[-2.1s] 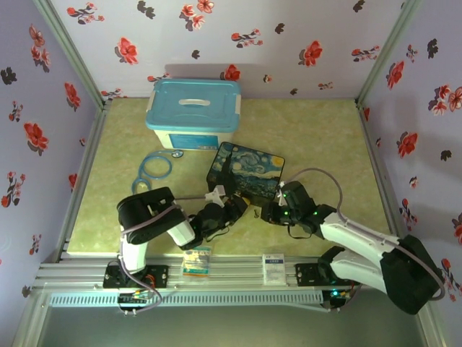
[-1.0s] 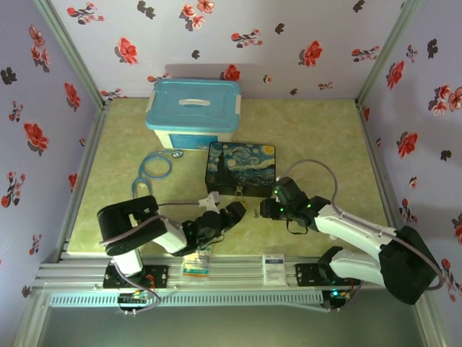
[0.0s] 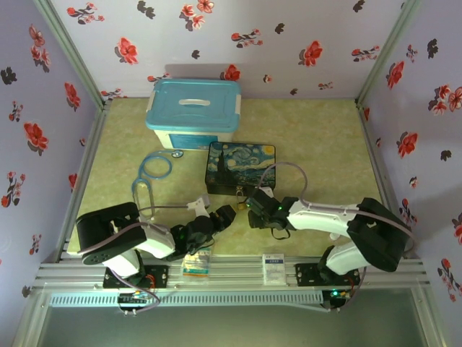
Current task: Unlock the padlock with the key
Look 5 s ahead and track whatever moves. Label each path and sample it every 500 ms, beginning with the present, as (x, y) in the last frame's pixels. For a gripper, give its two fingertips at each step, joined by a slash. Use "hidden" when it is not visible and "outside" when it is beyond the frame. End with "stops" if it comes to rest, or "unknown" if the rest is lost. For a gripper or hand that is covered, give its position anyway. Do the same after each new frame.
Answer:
small metal key: hidden hidden hidden (234, 207) (234, 209) (233, 210) (232, 210) (230, 198) (225, 190) (221, 184) (221, 185)
robot's left gripper: (227, 213)/(234, 208) (226, 213)/(234, 208) (228, 207)/(235, 203) (236, 200)/(242, 202) (230, 201)/(235, 203) (230, 202)/(235, 204) (235, 203)/(235, 203) (230, 188)/(230, 188) (225, 178)/(225, 178) (221, 175)/(221, 175) (220, 178)/(220, 178)
robot's right gripper: (254, 218)/(266, 217) (251, 216)/(257, 215) (258, 215)/(258, 215) (242, 208)/(242, 208) (241, 210)/(241, 210) (236, 210)/(236, 210) (235, 211)/(235, 211) (232, 199)/(237, 197) (235, 185)/(235, 185) (223, 185)/(222, 185) (225, 185)/(225, 185)

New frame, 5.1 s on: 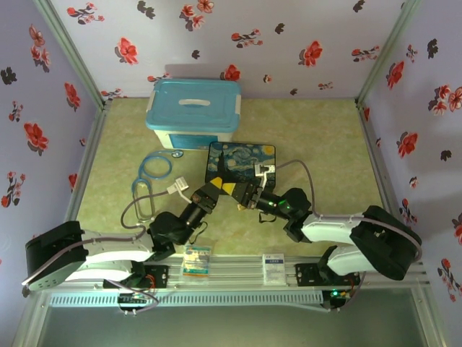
small metal key: (222, 186) (222, 186) (221, 186) (220, 186) (224, 187) (233, 195) (253, 208) (265, 215) (266, 217) (265, 219) (263, 220)
robot's left gripper: (220, 179)/(220, 179) (218, 178)/(218, 178) (218, 178)/(218, 178) (218, 179)/(218, 179) (219, 179)/(219, 179) (212, 186)/(219, 180) (216, 199)/(231, 193) (236, 203)/(249, 200) (237, 206)/(249, 205) (243, 204)/(247, 203) (249, 204)/(251, 203)
robot's right gripper: (225, 185)/(225, 185) (225, 186)/(225, 186) (224, 186)/(224, 186) (224, 187)/(224, 187) (226, 187)/(226, 187) (240, 196)/(240, 196) (261, 211)/(261, 211) (270, 214)/(270, 214) (271, 218)/(271, 218) (272, 220)/(272, 220) (266, 220)/(266, 220)

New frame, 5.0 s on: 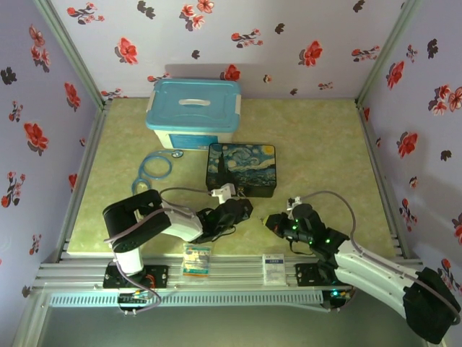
brass padlock: (244, 200) (252, 193) (253, 192) stops
small metal key: (263, 220) (267, 209) (267, 206) (267, 204) stops
robot's left gripper: (249, 204)/(251, 203) (256, 197)/(257, 196) (257, 195)/(258, 194) stops
robot's right gripper: (266, 220)/(266, 220) (271, 212)/(271, 212) (270, 208)/(270, 208) (270, 205)/(270, 205) stops

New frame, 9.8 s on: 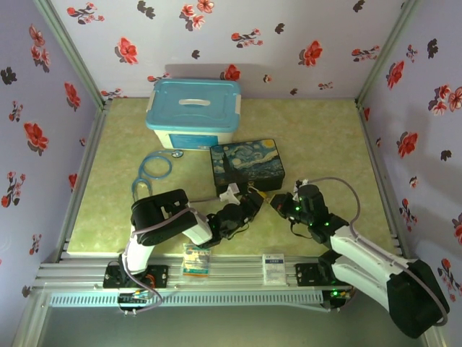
Starry Night tin box: (248, 166) (248, 169) (249, 171) (245, 175) (243, 176) (242, 176) (241, 174) (241, 175) (242, 175) (241, 176) (238, 176)
brass padlock: (258, 192) (259, 195) (259, 197) (252, 203) (248, 206) (247, 206) (244, 205) (245, 206) (247, 208) (244, 208) (237, 208)
small metal key: (269, 200) (268, 201) (268, 203) (262, 209) (258, 214) (256, 215) hidden hidden (253, 218) (250, 219) (243, 221)
robot's left gripper: (264, 197)/(265, 195) (261, 197)/(261, 196) (266, 197)/(266, 196) (255, 209)/(256, 208) (253, 209)/(254, 208) (253, 210)/(254, 208) (251, 209)/(252, 208) (252, 213)/(252, 212) (248, 212)/(250, 209) (251, 208)/(251, 208) (240, 211)/(241, 211)
robot's right gripper: (270, 200)/(270, 200) (267, 199)/(267, 199) (270, 198)/(273, 201) (266, 211)/(274, 212) (257, 215)/(264, 212) (254, 216)/(260, 212) (254, 214)/(255, 213) (254, 219)/(255, 219) (250, 221)/(251, 221) (252, 220)/(258, 219) (261, 203)/(271, 203)

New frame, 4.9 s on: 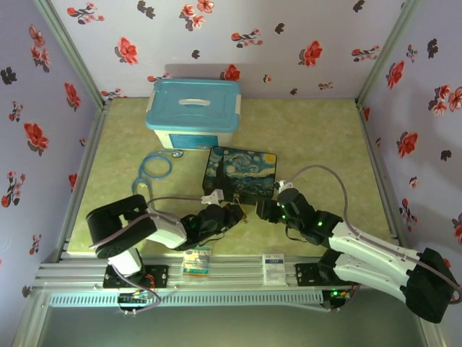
Starry Night tin box: (239, 176) (235, 177) (235, 177) (235, 177) (232, 178) (228, 180) stops
brass padlock: (240, 208) (228, 207) hidden hidden hidden hidden hidden hidden hidden (225, 216) (225, 216)
small metal key: (245, 220) (233, 223) hidden hidden hidden hidden hidden hidden (224, 228) (224, 228) hidden
robot's left gripper: (243, 210)/(243, 210) (231, 211)/(232, 211) (227, 213)/(231, 211) (223, 214)/(229, 213) (220, 216)/(226, 216) (217, 218)/(223, 218) (221, 220)/(226, 220) (224, 220)/(232, 221) (212, 207)/(230, 208) (189, 196)/(207, 193) (180, 200)/(197, 196)
robot's right gripper: (260, 204)/(270, 204) (260, 191)/(271, 191) (261, 193)/(271, 192) (261, 193)/(271, 193) (261, 194)/(270, 194) (259, 191)/(268, 191) (259, 191)/(267, 191) (259, 191)/(267, 191) (261, 195)/(281, 195) (245, 214)/(264, 213) (219, 220)/(237, 220)

